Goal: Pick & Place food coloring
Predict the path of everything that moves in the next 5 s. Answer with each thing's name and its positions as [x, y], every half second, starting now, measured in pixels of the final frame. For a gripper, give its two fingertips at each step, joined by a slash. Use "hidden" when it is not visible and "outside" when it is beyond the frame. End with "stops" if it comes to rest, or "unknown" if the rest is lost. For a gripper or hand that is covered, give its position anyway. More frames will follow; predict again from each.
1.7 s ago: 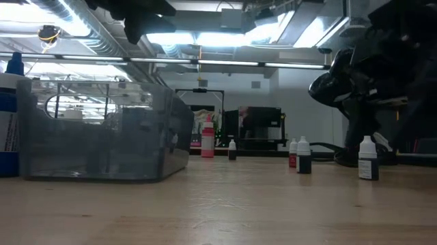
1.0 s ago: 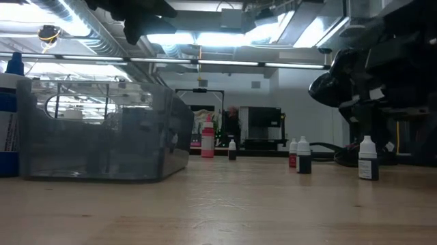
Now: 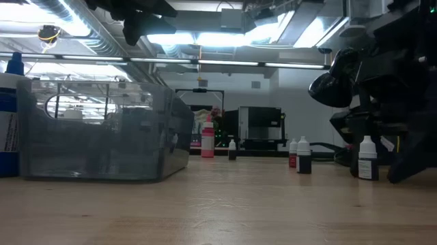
dark food coloring bottle with white cap: [368, 159] [373, 158] [348, 97] [286, 31] [223, 11] [187, 16] [182, 18] [182, 20] [182, 21] [182, 22] [177, 21]
robot's left gripper: [176, 30]/[176, 17] [176, 30]/[176, 17] [176, 30]/[176, 16] [174, 6]/outside outside [175, 1]/outside [179, 21]/[176, 8] [182, 28]/[180, 16] [182, 26]/[182, 22] [182, 26]/[182, 23] [179, 24]/[178, 22]
robot's right gripper: [386, 176]/[353, 172] [375, 172]/[365, 172] [355, 110]/[347, 112] [281, 31]/[279, 35] [213, 19]/[215, 24] [180, 24]/[183, 29] [176, 27]/[179, 33] [177, 29]/[180, 34] [176, 29]/[180, 34] [180, 30]/[185, 40] [207, 14]/[217, 35]

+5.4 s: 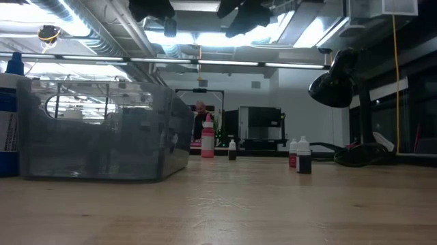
dark food coloring bottle with white cap: [170, 19] [173, 52] [166, 93] [169, 117] [171, 137] [173, 143] [175, 145] stops
robot's left gripper: [172, 22]/[172, 19] [176, 50]/[175, 48] [170, 82]/[169, 81] [168, 107]/[168, 107] [164, 120]/[163, 120] [167, 137]/[167, 137] [164, 141]/[162, 140] [174, 105]/[173, 100] [179, 46]/[179, 39] [182, 20]/[182, 11] [184, 23]/[185, 16]
robot's right gripper: [219, 14]/[228, 34] [221, 11]/[229, 31] [231, 18]/[237, 36] [231, 18]/[237, 36] [232, 20]/[238, 37] [233, 22]/[240, 38] [234, 22]/[240, 38] [241, 23]/[246, 39] [276, 15]/[278, 32] [300, 72]/[304, 83] [312, 114]/[319, 120]

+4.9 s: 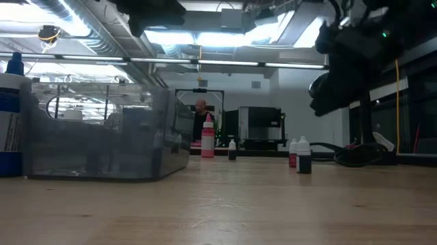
red food coloring bottle with white cap: [294, 154] [294, 154] [294, 154] [294, 154] [294, 154] [294, 154] [293, 143] [271, 95] [236, 28] [209, 3] [188, 6]
robot's left gripper: [184, 22]/[185, 15] [184, 22]/[186, 15] [184, 22]/[186, 15] [184, 22]/[186, 15] [184, 22]/[186, 15] [184, 22]/[185, 15] [184, 22]/[185, 15] [186, 12]/[186, 4] outside outside [159, 4]/outside
robot's right gripper: [310, 106]/[317, 113] [318, 132]/[325, 136] [318, 141]/[322, 143] [312, 151]/[314, 153] [300, 162]/[302, 162] [289, 165]/[291, 164] [291, 162]/[292, 162] [267, 97]/[267, 99] [225, 5]/[227, 10] outside/[188, 6] [152, 12]/[157, 19]

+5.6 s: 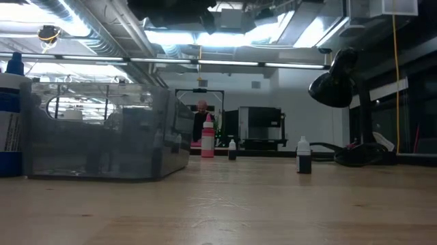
red food coloring bottle with white cap: [163, 10] [163, 12] [164, 14] [165, 16] [163, 17] [155, 27] [146, 50] [137, 73] [145, 120] [152, 135] [154, 140]
robot's left gripper: [161, 20]/[154, 6] [167, 19]/[161, 4] [166, 16]/[164, 10] [166, 15]/[166, 12] [166, 16]/[165, 13] [160, 17]/[160, 14] [149, 36]/[148, 33] [142, 72]/[140, 71] [154, 112]/[153, 112] [160, 127]/[158, 126] [160, 129]/[158, 129]
robot's right gripper: [150, 14]/[154, 20] [152, 16]/[156, 22] [153, 18]/[157, 24] [154, 19]/[159, 25] [161, 24]/[173, 40] [196, 25]/[208, 40] [196, 26]/[210, 41] [196, 26]/[210, 41] [197, 24]/[209, 39] [199, 26]/[210, 40] [199, 26]/[210, 40]

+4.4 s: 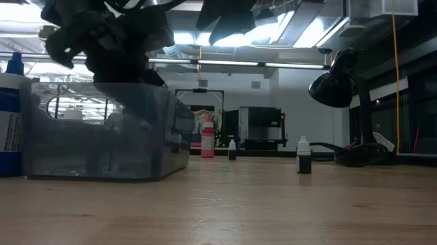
red food coloring bottle with white cap: [152, 133] [154, 140] [155, 143] [155, 148] stops
robot's left gripper: [160, 124]/[158, 124] [160, 129]/[158, 129] [163, 131]/[162, 131] [162, 141]/[160, 141] [158, 138]/[149, 136] [158, 82]/[152, 75] [172, 11]/outside outside outside stops
robot's right gripper: [198, 25]/[210, 40] [199, 26]/[210, 40] [199, 27]/[210, 40] [202, 28]/[212, 41] [203, 29]/[213, 42] [218, 23]/[228, 35] [274, 20]/[278, 34] [311, 73]/[305, 84] [339, 105]/[321, 113] [343, 127]/[320, 129] [326, 150]/[308, 151]

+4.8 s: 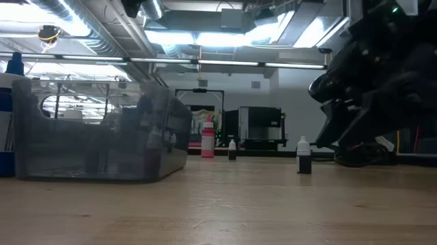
dark food coloring bottle with white cap: [304, 155] [304, 155] [304, 155] [304, 155] [304, 155] [304, 155] [300, 155] [295, 131] [244, 39] hidden hidden
robot's right gripper: [336, 143]/[315, 145] [320, 161]/[302, 160] [304, 173]/[287, 171] [310, 182]/[294, 178] [309, 184]/[295, 179] [305, 182]/[296, 180] [298, 174]/[295, 174] [286, 141]/[283, 142] [234, 42]/[234, 48] outside/[209, 3] outside

